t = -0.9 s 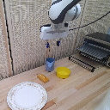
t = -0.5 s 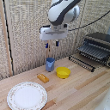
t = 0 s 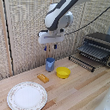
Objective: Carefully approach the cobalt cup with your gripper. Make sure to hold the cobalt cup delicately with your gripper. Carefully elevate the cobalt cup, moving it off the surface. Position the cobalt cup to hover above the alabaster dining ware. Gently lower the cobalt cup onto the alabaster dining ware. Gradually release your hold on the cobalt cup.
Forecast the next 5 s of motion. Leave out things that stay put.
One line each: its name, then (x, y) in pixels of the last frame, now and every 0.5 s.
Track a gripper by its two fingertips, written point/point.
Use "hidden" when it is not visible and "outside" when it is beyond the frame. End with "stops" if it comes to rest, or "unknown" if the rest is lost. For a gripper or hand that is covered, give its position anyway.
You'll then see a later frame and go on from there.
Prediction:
blue cup: (50, 65) (50, 65) (50, 65) (50, 65) (50, 65) (51, 64) (51, 63) (50, 56) (49, 46) (44, 40) (34, 51)
gripper: (55, 48)/(46, 49) (57, 53)/(49, 54) (59, 56)/(51, 58) (60, 60)/(52, 62) (59, 63)/(51, 64) (59, 63)/(52, 64) (56, 63)/(54, 63) (55, 57)/(55, 57) (54, 45)/(54, 45) (50, 37)/(50, 37) (41, 44)/(40, 44)

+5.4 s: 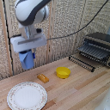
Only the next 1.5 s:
blue cup: (26, 59) (23, 74) (24, 86) (26, 90)
gripper: (33, 58)/(33, 58) (28, 72)/(27, 72) (30, 83)/(29, 84) (31, 87)/(30, 88)

